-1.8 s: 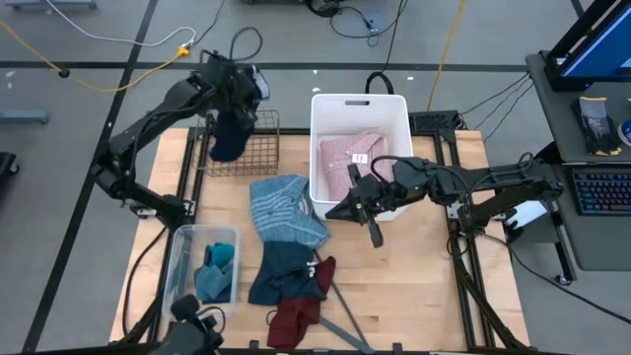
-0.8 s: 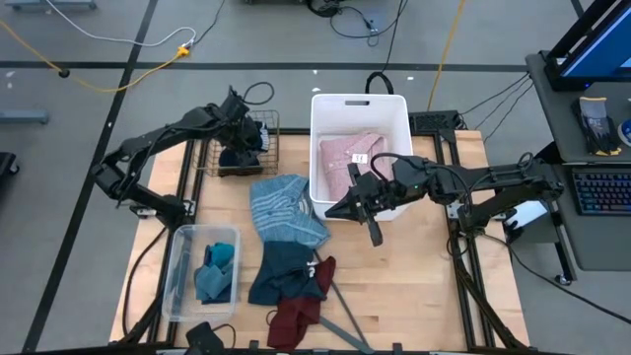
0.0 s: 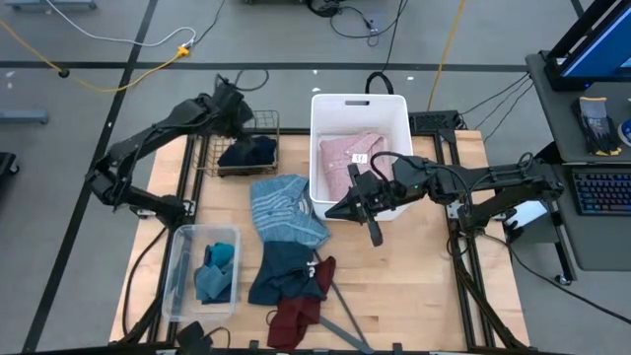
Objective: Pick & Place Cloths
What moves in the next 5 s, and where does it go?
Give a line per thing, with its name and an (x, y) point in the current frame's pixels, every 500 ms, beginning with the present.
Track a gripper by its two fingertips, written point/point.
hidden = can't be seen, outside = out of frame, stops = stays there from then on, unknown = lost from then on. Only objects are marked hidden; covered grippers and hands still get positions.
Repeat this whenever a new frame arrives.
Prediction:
dark teal cloth: (285, 274) (285, 274) (285, 274) (285, 274) (285, 274) (285, 274) (285, 275) (285, 274) (288, 263) (280, 234) (234, 232)
robot's left gripper: (244, 127)/(251, 138) (263, 159)/(264, 163) (280, 224)/(280, 224) (294, 247)/(296, 254) (294, 257)/(296, 274) (300, 260)/(301, 278) (303, 251)/(304, 268) (305, 261)/(305, 262) (295, 237)/(295, 238) (266, 211)/(266, 212) (208, 197)/(208, 198)
robot's right gripper: (326, 215)/(326, 215) (346, 222)/(346, 222) (382, 227)/(382, 227) (395, 228)/(395, 228) (400, 231)/(400, 231) stops

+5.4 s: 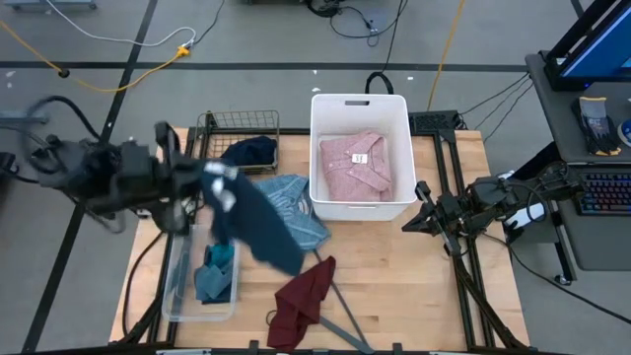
dark teal cloth: (247, 213) (226, 126) (223, 111) (224, 115) (221, 118) (217, 115) (210, 115) (210, 122) (220, 134) (233, 144) (240, 148)
robot's left gripper: (226, 163)/(226, 163) (203, 87)/(203, 87) (214, 73)/(215, 74) (205, 84)/(205, 84) (206, 82)/(206, 82) (202, 76)/(202, 76) (195, 67)/(195, 67) (195, 78)/(196, 79) (208, 96)/(208, 97) (235, 119)/(235, 119) (246, 131)/(247, 131)

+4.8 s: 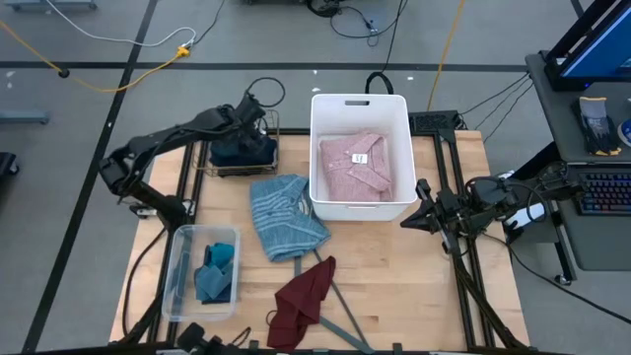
robot's left gripper: (244, 129)/(244, 129) (247, 134)/(248, 135) (246, 132)/(257, 139) (250, 117)/(264, 130) (268, 168)/(274, 187) (285, 240)/(287, 261) (292, 266)/(292, 290) (290, 284)/(285, 306) (293, 287)/(287, 309) (296, 282)/(292, 299) (296, 293)/(295, 295)
robot's right gripper: (401, 225)/(401, 225) (401, 224)/(401, 224) (401, 224)/(401, 224) (401, 224)/(401, 224) (401, 225)/(401, 225) (413, 215)/(413, 215) stops

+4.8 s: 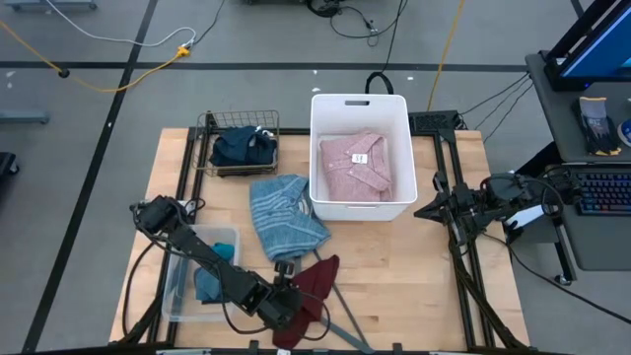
maroon cloth: (303, 302) (303, 300) (301, 265) (291, 217) (254, 208) (224, 250) (216, 135) (220, 111) (227, 111) (233, 111) (238, 123)
robot's left gripper: (297, 290)/(296, 297) (294, 294)/(294, 295) (294, 272)/(294, 272) (276, 206)/(276, 206) (218, 192)/(218, 192) (206, 220)/(206, 220) (212, 120)/(212, 120) (197, 94)/(197, 94) (228, 86)/(228, 86) (227, 85)/(227, 85) (238, 112)/(238, 112)

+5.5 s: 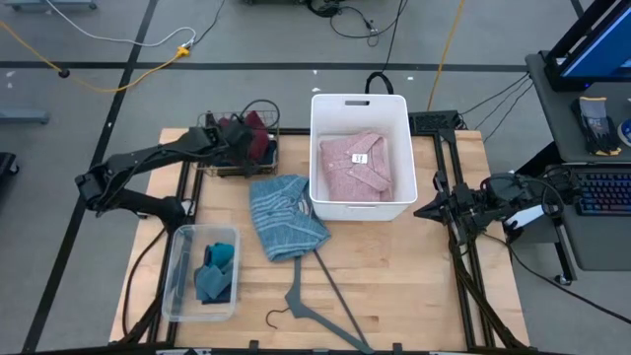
robot's left gripper: (243, 150)/(243, 150) (242, 148)/(244, 150) (235, 136)/(246, 143) (247, 124)/(257, 130) (245, 150)/(249, 152) (247, 132)/(252, 135) (267, 165)/(270, 170) (278, 207)/(280, 213) (270, 218)/(279, 225) (262, 206)/(282, 211) (265, 206)/(288, 208)

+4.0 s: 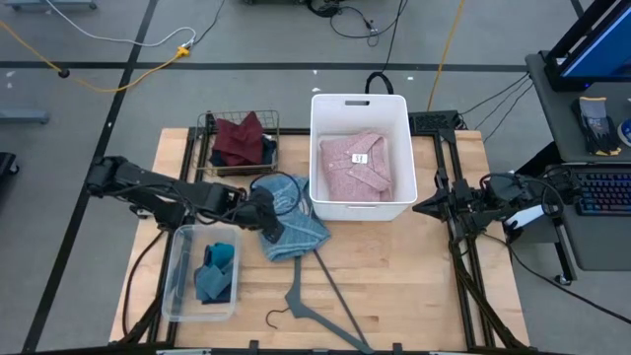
blue striped shirt: (286, 217) (286, 218) (287, 218) (287, 219) (287, 218) (287, 217) (281, 200) (276, 183) (266, 173) (252, 175) (237, 177)
robot's left gripper: (270, 218)/(279, 225) (262, 206)/(282, 211) (265, 206)/(288, 208) (267, 217)/(289, 221) (273, 211)/(282, 212) (276, 211)/(279, 211) (272, 203)/(275, 203) (260, 185)/(261, 185) (254, 155)/(254, 157) (208, 182)/(206, 187) (201, 191)/(199, 196)

